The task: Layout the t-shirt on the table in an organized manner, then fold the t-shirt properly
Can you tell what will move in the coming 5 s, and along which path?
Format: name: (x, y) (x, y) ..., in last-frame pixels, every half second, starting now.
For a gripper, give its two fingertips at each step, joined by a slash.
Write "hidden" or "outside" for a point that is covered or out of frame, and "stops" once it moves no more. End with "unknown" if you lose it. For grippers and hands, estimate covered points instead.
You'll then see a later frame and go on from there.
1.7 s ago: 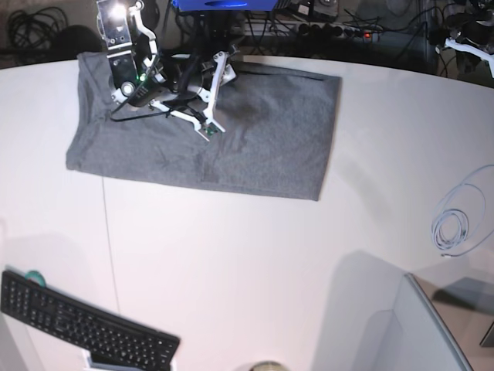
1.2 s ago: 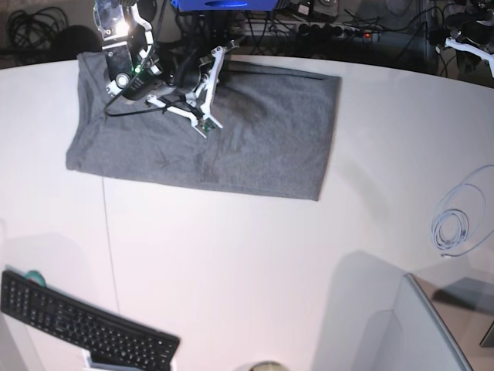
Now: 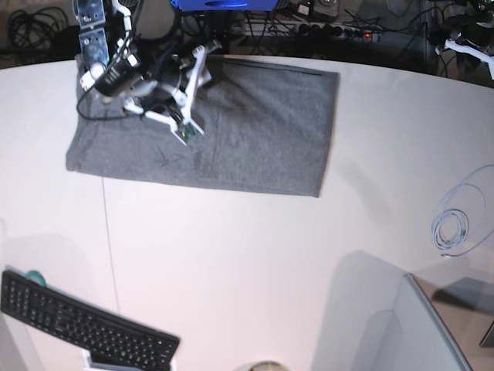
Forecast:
grey t-shirt: (205, 124) (205, 124) (206, 125) (209, 126) (222, 127) (227, 127) (228, 127) (228, 127) (230, 127) (229, 132) (228, 139)
robot's left gripper: (461, 75)/(461, 75) (386, 117)/(386, 117) (302, 161)/(302, 161) (334, 149)/(334, 149) (376, 165)/(376, 165) (425, 122)/(425, 122) (390, 132)/(390, 132) (362, 139)/(362, 139) (352, 139)/(352, 139) (337, 137)/(337, 137) (304, 132)/(304, 132)
robot's right gripper: (211, 91)/(192, 102) (227, 149)/(226, 149) (211, 162)/(211, 162) (62, 136)/(32, 133) (77, 115)/(49, 110) (106, 123)/(83, 115) (143, 127)/(120, 121) (152, 132)/(131, 125) (161, 126)/(144, 123) (150, 134)/(148, 134) (165, 159)/(162, 160)

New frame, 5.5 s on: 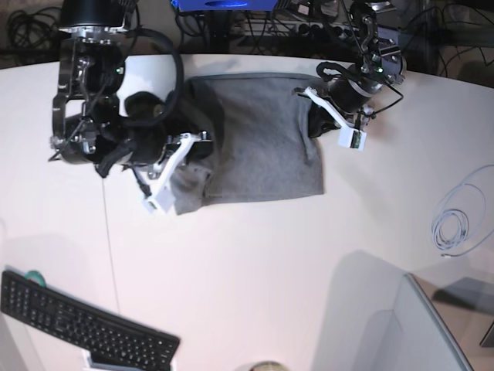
grey t-shirt: (239, 139) (245, 138) (255, 138) (257, 137) (268, 135) (271, 134) (271, 134) (271, 134) (271, 134) (273, 134) (278, 134)
robot's left gripper: (307, 133)/(307, 133) (307, 134)/(307, 134) (308, 133)/(308, 133) (368, 132)/(368, 132) (446, 91)/(446, 91) (446, 90)/(446, 90) (446, 91)/(446, 91) (444, 91)/(444, 91) (460, 85)/(460, 85) stops
robot's right gripper: (207, 156)/(204, 156) (224, 157)/(221, 157) (250, 155)/(248, 154) (262, 164)/(243, 162) (289, 155)/(266, 155) (320, 145)/(285, 151) (330, 128)/(296, 143) (363, 120)/(331, 143) (235, 181)/(233, 181) (230, 138)/(230, 138) (265, 157)/(264, 157)

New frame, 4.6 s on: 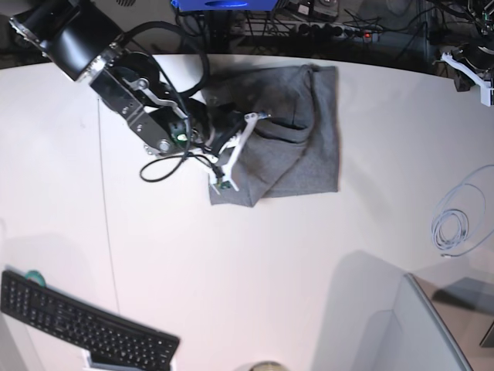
robot's left gripper: (460, 88)/(460, 88) (459, 88)/(459, 88) (458, 88)/(458, 88) (458, 89)/(458, 89) (454, 91)/(454, 91) (400, 99)/(400, 99) (398, 97)/(398, 97) (390, 98)/(390, 98) (392, 99)/(392, 99) (451, 91)/(451, 91) (454, 84)/(454, 85)
robot's right gripper: (239, 138)/(239, 138) (269, 160)/(269, 160) (301, 174)/(300, 174) (326, 206)/(325, 207) (319, 112)/(319, 113) (317, 88)/(297, 101) (292, 100)/(288, 102) (321, 96)/(317, 99) (326, 91)/(323, 94) (330, 170)/(326, 173) (313, 213)/(309, 215)

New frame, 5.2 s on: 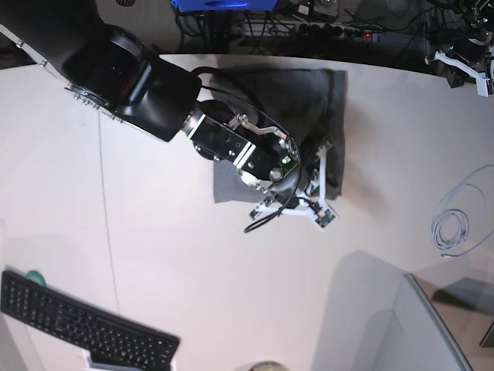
grey t-shirt: (278, 136) (278, 136) (278, 136) (278, 136) (278, 136) (278, 136) (278, 136) (278, 136) (272, 135) (265, 134) (249, 136)
robot's left gripper: (454, 84)/(454, 84) (444, 84)/(444, 84) (387, 189)/(387, 189) (323, 201)/(323, 201) (361, 191)/(361, 191) (356, 136)/(356, 136) (383, 141)/(350, 145) (338, 140)/(309, 144) (312, 144)/(308, 144) (284, 164)/(281, 159) (245, 175)/(244, 170)
robot's right gripper: (312, 198)/(308, 201) (343, 188)/(340, 192) (239, 216)/(235, 217) (158, 191)/(153, 191) (159, 188)/(155, 188) (153, 165)/(149, 166) (153, 160)/(149, 161) (153, 156)/(149, 157) (146, 158)/(142, 158) (102, 167)/(98, 166) (90, 147)/(87, 146)

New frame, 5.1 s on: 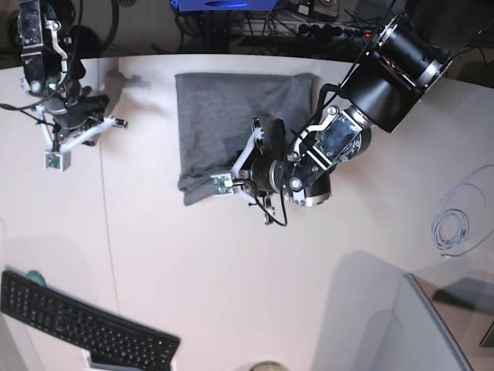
robot's left gripper: (235, 174)/(234, 168) (234, 175)/(233, 169) (222, 171)/(222, 165) (223, 169)/(223, 163) (227, 180)/(226, 165) (219, 223)/(218, 181) (307, 176)/(307, 176) (322, 196)/(310, 183) (304, 203)/(297, 184) (303, 202)/(296, 183) (294, 187)/(290, 168)
robot's right gripper: (91, 147)/(88, 146) (91, 149)/(87, 148) (91, 149)/(87, 148) (91, 153)/(87, 152) (91, 155)/(87, 154) (92, 157)/(88, 156) (137, 138)/(132, 138) (155, 143)/(151, 143) (155, 141)/(151, 142) (155, 141)/(150, 142) (152, 137)/(148, 138)

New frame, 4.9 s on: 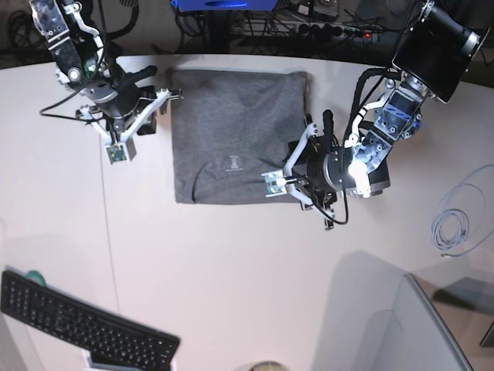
robot's left gripper: (293, 186)/(288, 166) (301, 190)/(297, 171) (291, 191)/(291, 189) (281, 204)/(281, 202) (285, 206)/(285, 205) (297, 222)/(290, 196) (328, 283)/(305, 249) (304, 132)/(304, 132) (301, 105)/(301, 105) (307, 111)/(307, 111) (357, 63)/(357, 63)
robot's right gripper: (152, 137)/(148, 138) (152, 137)/(148, 138) (152, 137)/(148, 138) (152, 139)/(148, 140) (152, 142)/(148, 142) (152, 143)/(148, 144) (154, 137)/(150, 137) (188, 125)/(183, 126) (211, 111)/(207, 112) (208, 109)/(204, 110) (142, 94)/(138, 95)

